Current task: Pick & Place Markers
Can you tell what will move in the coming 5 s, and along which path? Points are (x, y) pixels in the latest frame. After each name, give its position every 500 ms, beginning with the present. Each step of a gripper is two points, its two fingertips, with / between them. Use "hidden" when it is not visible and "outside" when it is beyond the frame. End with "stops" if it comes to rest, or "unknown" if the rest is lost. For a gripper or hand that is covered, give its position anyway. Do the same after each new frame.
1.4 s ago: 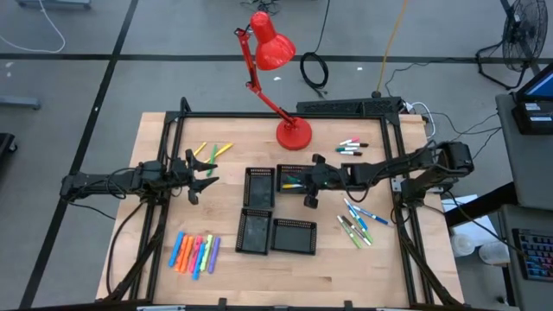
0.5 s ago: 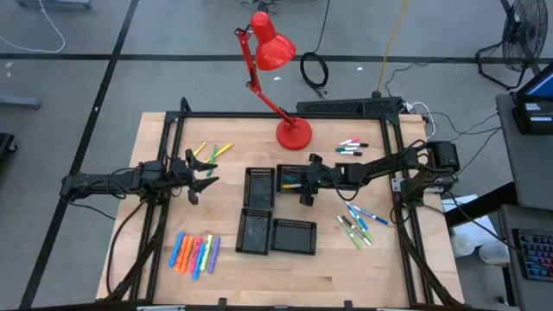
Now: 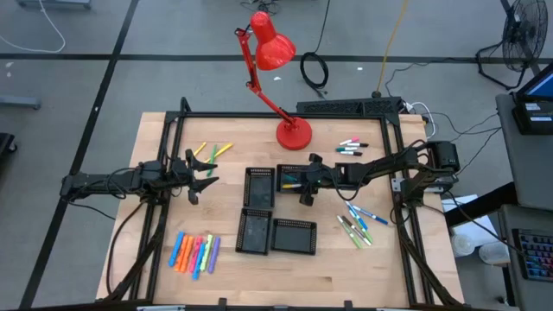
robot's right gripper: (292, 178)/(293, 175) (292, 179)/(293, 175) (292, 179)/(293, 175) (292, 179)/(293, 175) (291, 181)/(294, 173) (305, 171)/(308, 162) (338, 149)/(344, 142) (351, 143)/(358, 139) (353, 151)/(358, 146) (351, 153)/(356, 149) (345, 156)/(349, 152)

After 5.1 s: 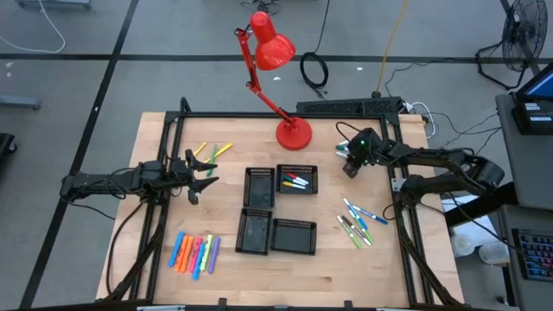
white marker with black cap: (347, 156) (345, 157) (344, 158) (342, 158) (342, 158) (342, 158) (342, 158) (337, 162) (330, 166) (322, 168) (313, 173)
robot's right gripper: (344, 156)/(348, 151) (341, 163)/(344, 158) (343, 162)/(344, 159) (343, 161)/(344, 160) (343, 161)/(344, 160) (343, 161)/(344, 160) (343, 160)/(343, 159) (335, 161)/(335, 160) (327, 162)/(328, 160) (318, 166)/(319, 164) (312, 171)/(313, 170)

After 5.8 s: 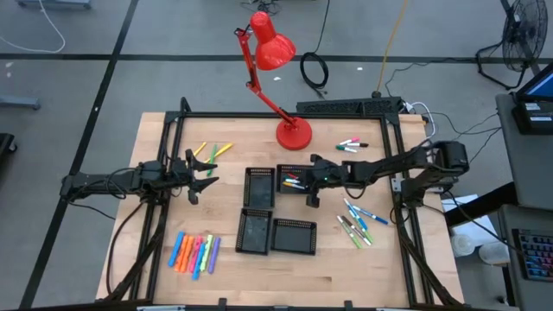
robot's right gripper: (294, 181)/(294, 179) (294, 181)/(294, 180) (294, 182)/(294, 179) (298, 174)/(299, 170) (328, 151)/(333, 145) (342, 145)/(349, 139) (337, 148)/(342, 141) (338, 155)/(344, 149) (342, 157)/(348, 151) (344, 161)/(349, 155) (345, 159)/(347, 157)

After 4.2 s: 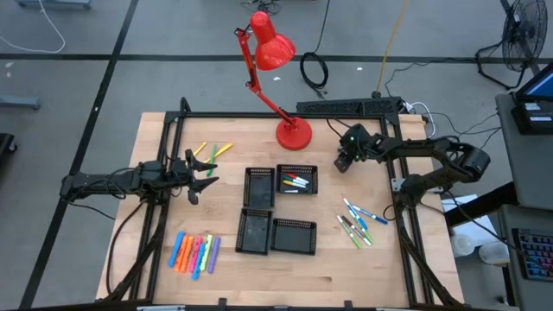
white marker with green cap: (347, 150) (347, 151) (347, 152) (347, 153) (347, 153) (342, 156) (338, 160) (331, 159) (321, 162) (310, 170) (303, 175)
robot's right gripper: (343, 160)/(348, 154) (344, 161)/(349, 156) (346, 159)/(347, 158) (346, 159)/(347, 158) (345, 159)/(346, 157) (338, 156)/(339, 154) (332, 158)/(332, 156) (325, 157)/(326, 156) (317, 158)/(318, 156) (306, 168)/(306, 166) (297, 176)/(297, 174)

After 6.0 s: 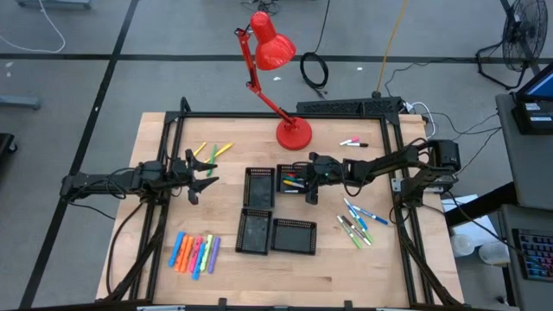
robot's right gripper: (292, 179)/(292, 177) (292, 179)/(292, 177) (292, 179)/(292, 176) (291, 180)/(292, 174) (315, 154)/(318, 148) (350, 138)/(354, 134) (357, 137)/(365, 134) (355, 134)/(361, 132) (354, 131)/(359, 130) (353, 134)/(353, 134) (347, 141)/(347, 141)

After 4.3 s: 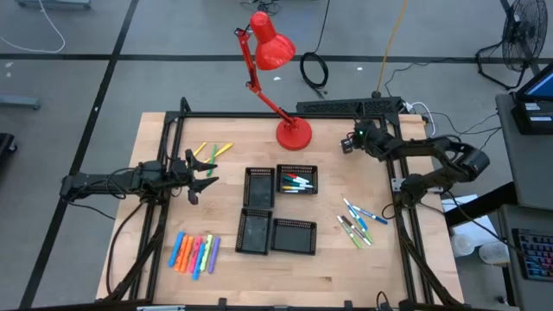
white marker with pink cap: hidden (341, 145) (342, 155) (343, 156) (343, 156) hidden hidden hidden (341, 161) stops
robot's right gripper: (354, 132)/(356, 132) (344, 141)/(344, 141) (362, 134)/(362, 134) (362, 142)/(362, 142) (348, 148)/(348, 148) (342, 147)/(342, 147) (335, 156)/(340, 151) (339, 161)/(345, 155) (338, 164)/(341, 160) stops

